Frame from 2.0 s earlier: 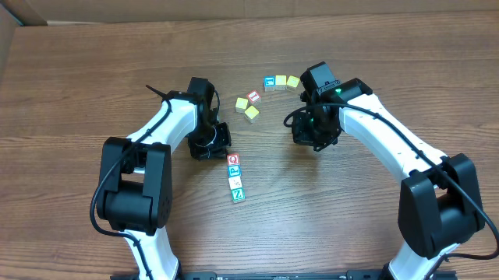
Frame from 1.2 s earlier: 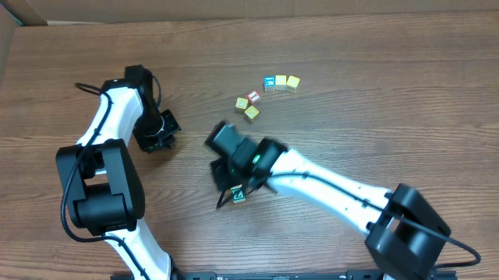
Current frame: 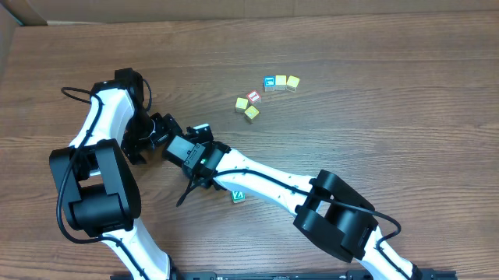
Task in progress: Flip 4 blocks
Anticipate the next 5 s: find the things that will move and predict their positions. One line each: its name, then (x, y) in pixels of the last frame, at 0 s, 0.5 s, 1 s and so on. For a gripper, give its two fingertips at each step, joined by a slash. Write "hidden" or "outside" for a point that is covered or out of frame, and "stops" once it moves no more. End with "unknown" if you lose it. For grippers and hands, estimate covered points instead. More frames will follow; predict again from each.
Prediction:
robot's right gripper: (210, 165)/(210, 165) (222, 164)/(222, 164) (226, 161)/(226, 161) (230, 159)/(230, 159) (230, 159)/(230, 159) (239, 130)/(239, 130) (267, 145)/(267, 145) (252, 154)/(252, 154) (249, 157)/(249, 157) (247, 161)/(247, 161) (255, 161)/(255, 161)

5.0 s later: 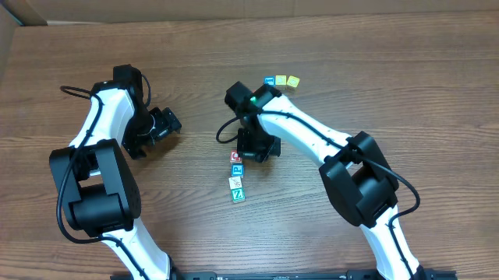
robot's right gripper: (255, 161)/(255, 161) (245, 174)/(245, 174) (259, 168)/(259, 168) (241, 215)/(241, 215) (246, 211)/(246, 211) (255, 195)/(255, 195) (242, 209)/(243, 209) (246, 212)/(246, 212) (241, 209)/(241, 209) (240, 208)/(240, 208) (238, 203)/(238, 203)

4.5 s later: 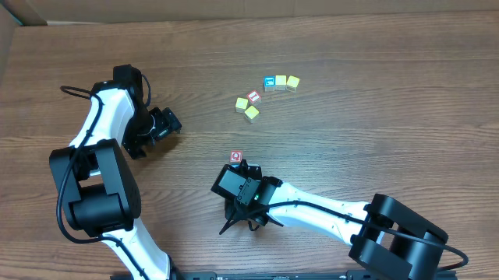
robot's right gripper: (240, 208)/(240, 208) (238, 203)/(238, 203) (238, 202)/(238, 202) (214, 184)/(214, 184) (215, 173)/(215, 173) (212, 168)/(212, 168) (216, 168)/(216, 168) (225, 168)/(225, 168) (226, 167)/(226, 167) (226, 166)/(227, 166) (222, 182)/(222, 182)

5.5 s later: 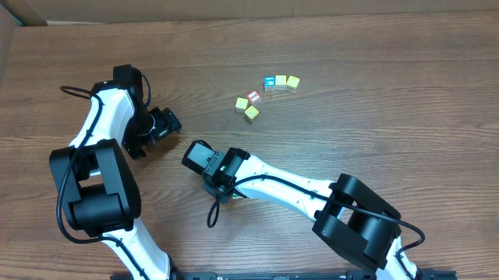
robot's right gripper: (225, 180)/(225, 180) (230, 178)/(230, 178) (219, 174)/(219, 174) (270, 154)/(270, 154) (253, 183)/(253, 183) (250, 178)/(250, 178) (248, 179)/(248, 179) (247, 181)/(247, 181) (252, 181)/(252, 181) (249, 175)/(249, 175) (247, 175)/(247, 175)

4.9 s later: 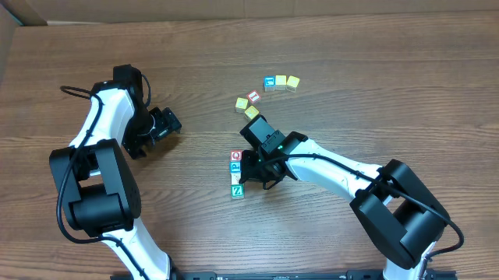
robot's right gripper: (247, 175)/(247, 175) (245, 176)/(245, 176) (259, 179)/(259, 179) (272, 155)/(274, 155) (288, 106)/(326, 104) (328, 89)/(367, 93) (328, 89)/(368, 93) (328, 89)/(368, 93) (340, 72)/(384, 78) (380, 65)/(433, 72) (479, 123)/outside

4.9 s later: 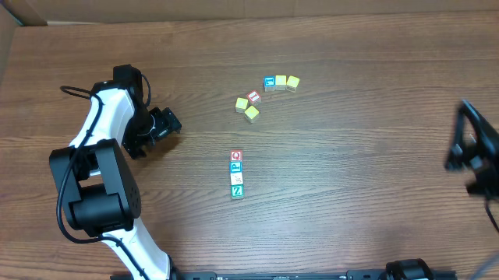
robot's left gripper: (147, 154)/(176, 134) (147, 154)/(176, 134) (147, 154)/(176, 134) (147, 154)/(176, 134) (147, 154)/(176, 134) (147, 154)/(176, 134) (147, 154)/(176, 134) (146, 154)/(175, 133) (112, 120)/(147, 94) (81, 153)/(125, 126) (101, 210)/(144, 188)
robot's right gripper: (464, 106)/outside (462, 158)/outside (429, 150)/(482, 148) (400, 148)/(445, 146) (375, 157)/(418, 154) stops

